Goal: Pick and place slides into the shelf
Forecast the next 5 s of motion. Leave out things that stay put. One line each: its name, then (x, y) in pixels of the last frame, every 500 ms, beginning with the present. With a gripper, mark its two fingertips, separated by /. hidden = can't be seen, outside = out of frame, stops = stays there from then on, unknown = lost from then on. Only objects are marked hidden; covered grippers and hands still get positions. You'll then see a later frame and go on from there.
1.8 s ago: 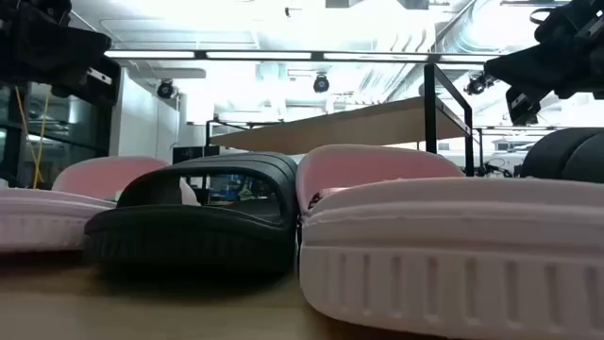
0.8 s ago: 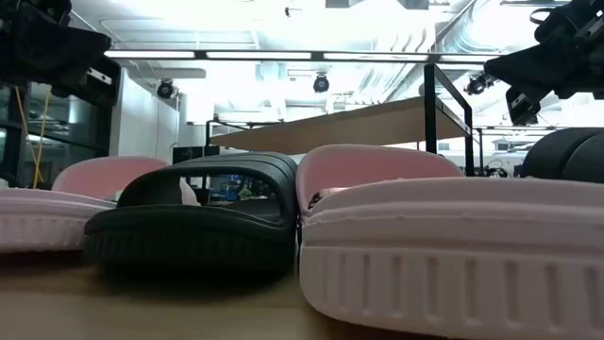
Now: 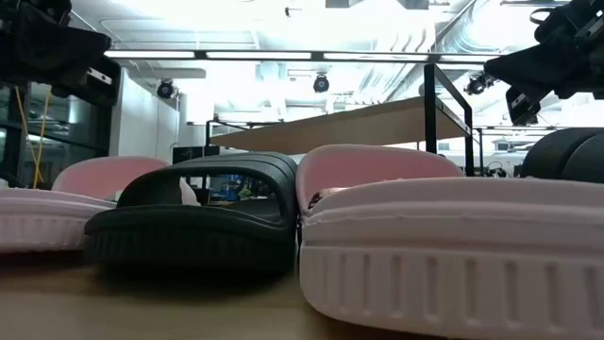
robot's left gripper: (118, 19)/(117, 19) (118, 19)/(117, 19) (118, 19)/(117, 19) (118, 19)/(117, 19) (118, 19)/(117, 19) (118, 19)/(117, 19) (118, 19)/(117, 19) (118, 19)/(117, 19) (118, 19)/(117, 19) (117, 19)/(117, 19) outside

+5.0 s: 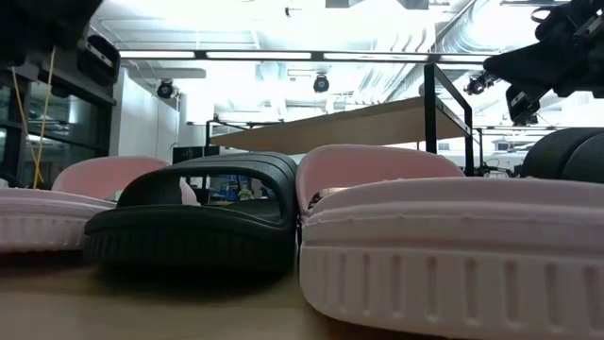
robot's right gripper: (484, 64)/(484, 64) (487, 26)/(487, 26) (484, 21)/(484, 21) (486, 16)/(486, 16) outside outside outside outside outside outside outside

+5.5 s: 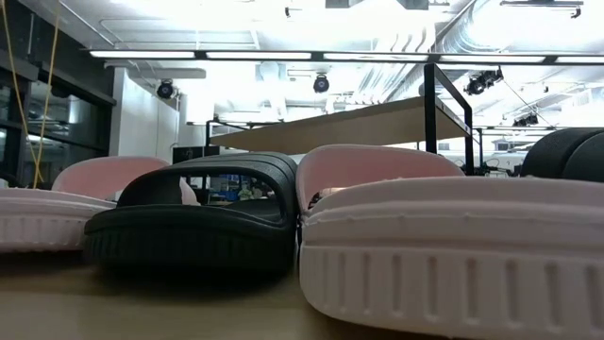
robot's right gripper: outside outside outside outside outside outside outside outside outside/(526, 19) outside/(558, 62) (586, 48)/(584, 108)

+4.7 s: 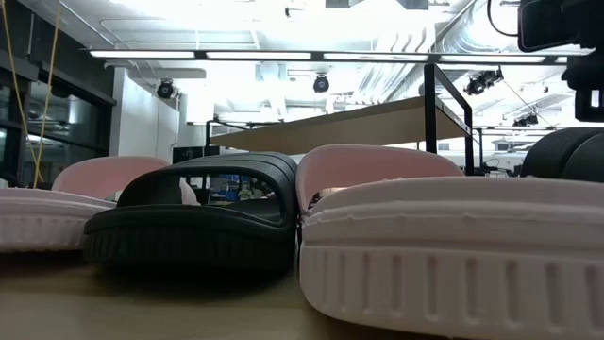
black slide sandal: (583, 192) (583, 192) (583, 192) (585, 192) (594, 192) (599, 192) (600, 193) (600, 184) (583, 142) (541, 71) (450, 15)
robot's right gripper: (570, 12)/(569, 74) (579, 44)/(576, 109) (572, 75)/(571, 148) outside outside outside outside outside outside outside outside

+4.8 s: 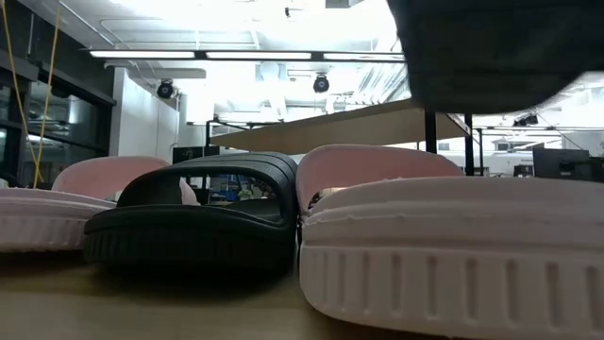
black slide sandal: (495, 24) (381, 2) (372, 13) (362, 24) (373, 17) (389, 6) (414, 1) (422, 1) (417, 6) (405, 19) (396, 30)
robot's right gripper: outside outside outside outside (386, 19)/(386, 19) outside outside outside outside outside (417, 8)/(417, 8)

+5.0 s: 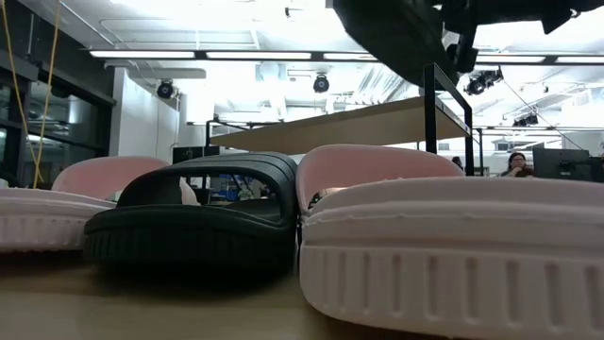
black slide sandal: (396, 30) (398, 51) (398, 68) (399, 74) (399, 80) (397, 86) (394, 91) stops
robot's left gripper: outside outside outside outside outside outside outside outside outside outside (227, 18)/outside
robot's right gripper: (417, 8)/(417, 8) (410, 28)/(410, 28) (416, 41)/(416, 41) (419, 53)/(419, 53) (421, 56)/(421, 65) (420, 50)/(422, 70) (412, 19)/(414, 39) outside outside outside outside

